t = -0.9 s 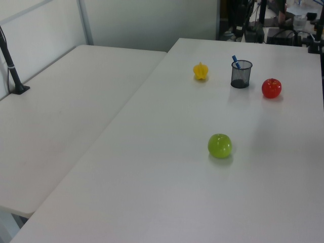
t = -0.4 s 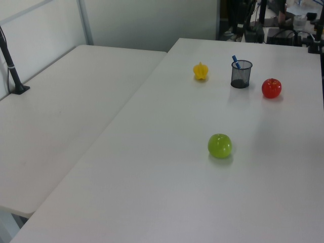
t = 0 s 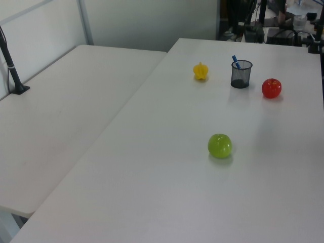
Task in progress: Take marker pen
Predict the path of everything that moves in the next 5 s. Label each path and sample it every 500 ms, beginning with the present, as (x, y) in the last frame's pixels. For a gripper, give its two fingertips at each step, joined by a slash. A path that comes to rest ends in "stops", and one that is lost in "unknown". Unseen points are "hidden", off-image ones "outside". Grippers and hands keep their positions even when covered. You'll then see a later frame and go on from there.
blue and white marker pen: (239, 70) (239, 70) (239, 70) (239, 70) (239, 70) (239, 70) (239, 70) (240, 71) (240, 59) (240, 53) (237, 67)
gripper: (246, 25)/(240, 32) (249, 21)/(242, 28) (247, 18)/(238, 25) (243, 26)/(232, 33) (238, 37)/(229, 43) (238, 45)/(229, 52) (239, 54)/(231, 60) (235, 60)/(232, 61) (233, 48)/(231, 50) (236, 26)/(233, 28) (225, 53)/(223, 55)

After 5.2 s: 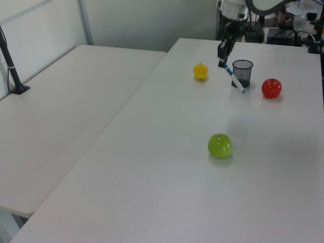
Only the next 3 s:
blue and white marker pen: (235, 79) (233, 113) (225, 121) (217, 131) (218, 129) stops
gripper: (222, 67)/(221, 69) (218, 102)/(217, 104) (209, 113)/(208, 115) (206, 111)/(203, 117) (211, 89)/(206, 99) (244, 47)/(238, 56) (262, 25)/(254, 31)

